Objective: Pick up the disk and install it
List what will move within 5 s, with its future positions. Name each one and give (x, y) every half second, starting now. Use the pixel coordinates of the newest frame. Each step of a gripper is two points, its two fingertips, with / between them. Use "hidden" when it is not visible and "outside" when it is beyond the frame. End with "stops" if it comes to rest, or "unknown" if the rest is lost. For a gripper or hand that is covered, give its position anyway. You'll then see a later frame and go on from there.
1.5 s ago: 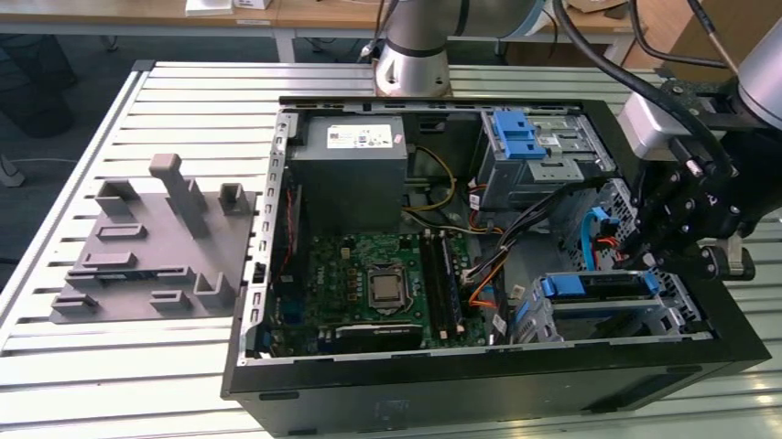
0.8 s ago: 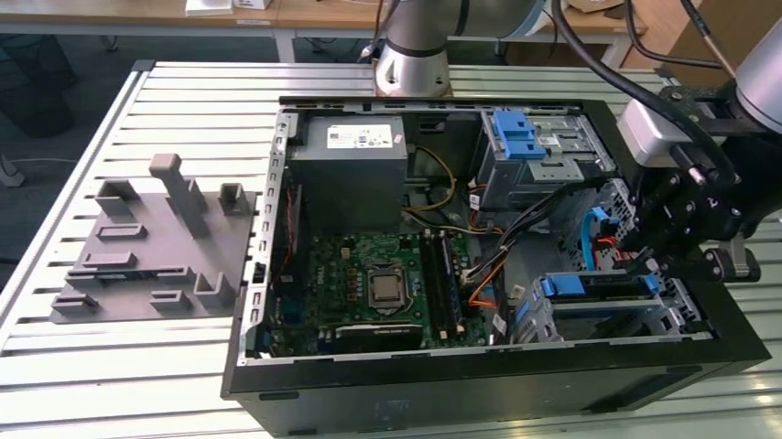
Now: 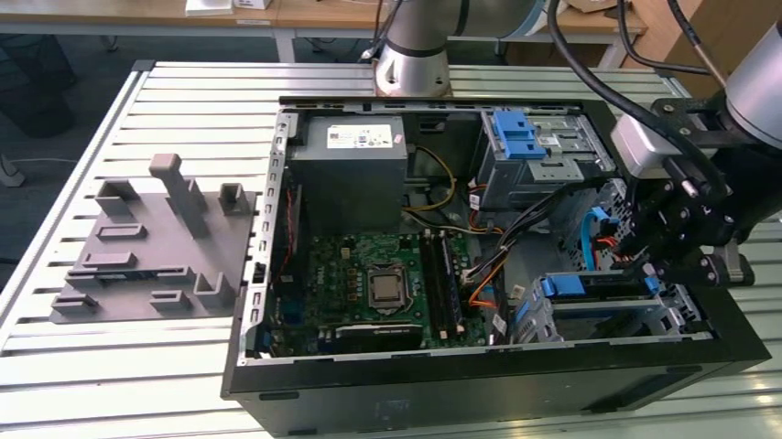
gripper: (627, 254)/(636, 274) (629, 259)/(634, 269) (631, 264)/(632, 264) (634, 261)/(634, 262) (640, 254)/(640, 255) (641, 258)/(643, 263) (640, 260)/(643, 268) (635, 257)/(641, 272) (630, 253)/(637, 267) stops

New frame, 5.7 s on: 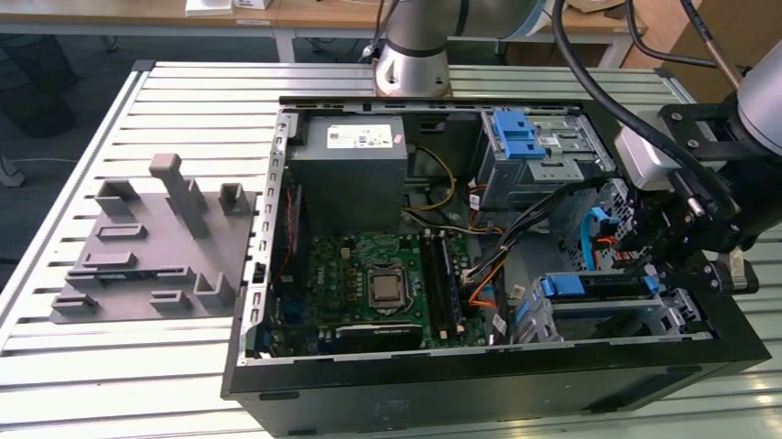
gripper: (628, 250)/(638, 272) (628, 250)/(637, 272) (627, 252)/(636, 274) (626, 253)/(635, 274) (628, 260)/(631, 267) (629, 260)/(631, 266) (631, 260)/(634, 266) (633, 265)/(636, 271) stops

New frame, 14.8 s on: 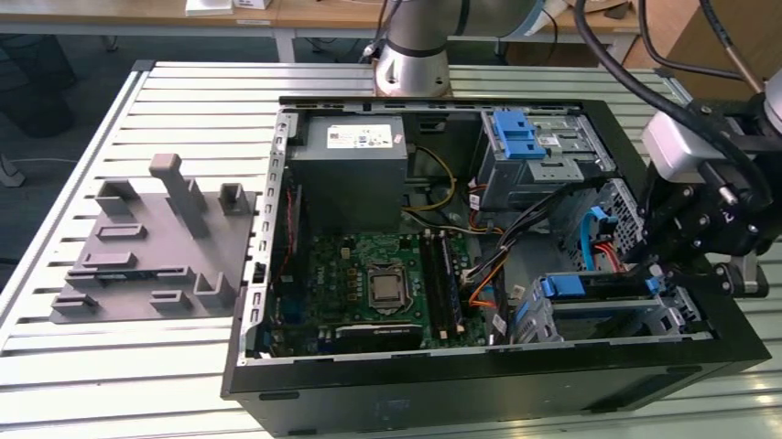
gripper: (635, 261)/(641, 275) (638, 262)/(641, 270) (640, 266)/(640, 266) (640, 266)/(640, 266) (640, 265)/(640, 266) (638, 265)/(639, 266) (626, 266)/(626, 267) (623, 266)/(623, 267) (630, 258)/(630, 259) (623, 255)/(623, 256) (620, 251)/(620, 251)

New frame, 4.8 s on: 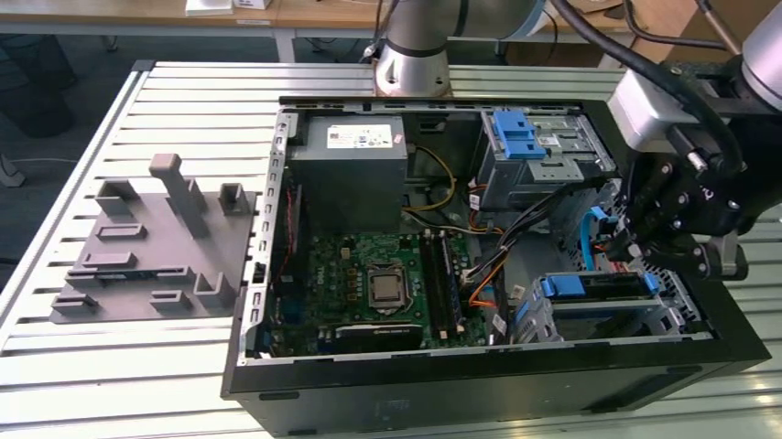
gripper: (619, 254)/(619, 254) (621, 245)/(621, 245) (621, 235)/(622, 235) (616, 225)/(617, 225) (612, 218)/(613, 218) (612, 217)/(612, 218) (612, 216)/(613, 220) (609, 212)/(615, 225) (607, 208)/(616, 227) stops

